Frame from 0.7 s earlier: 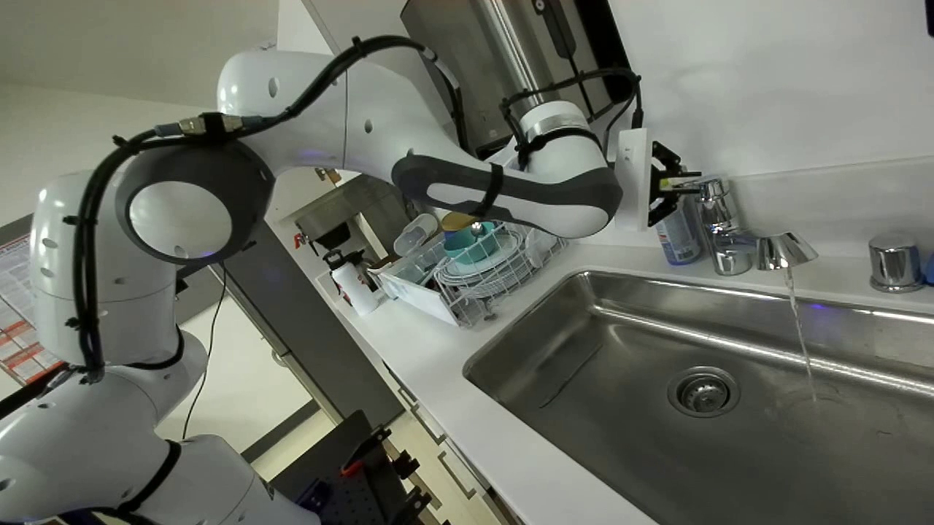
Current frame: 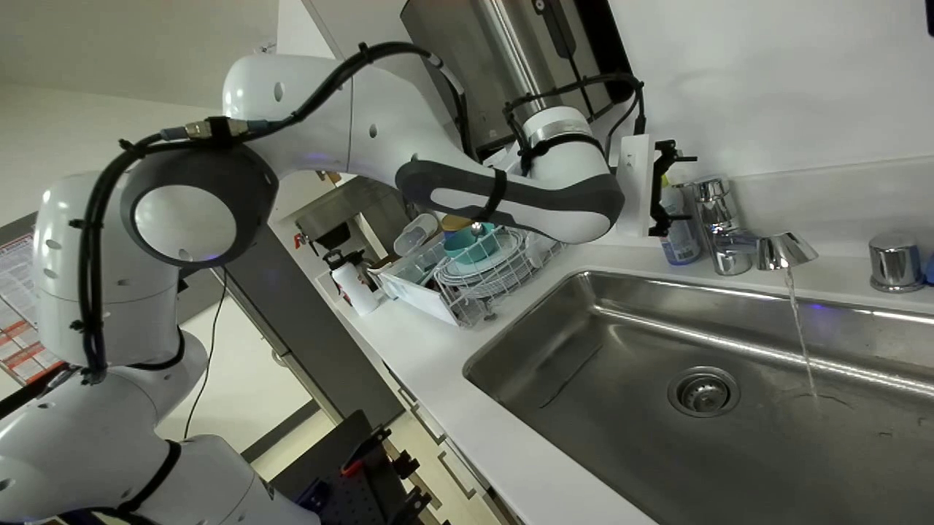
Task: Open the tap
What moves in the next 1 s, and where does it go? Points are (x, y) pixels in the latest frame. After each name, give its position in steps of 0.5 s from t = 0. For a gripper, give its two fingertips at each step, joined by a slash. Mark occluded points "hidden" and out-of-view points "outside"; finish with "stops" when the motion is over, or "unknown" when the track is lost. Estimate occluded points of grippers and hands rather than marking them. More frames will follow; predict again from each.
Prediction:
gripper: (688, 164)/(684, 216) (682, 174)/(671, 229) (630, 186)/(613, 245)

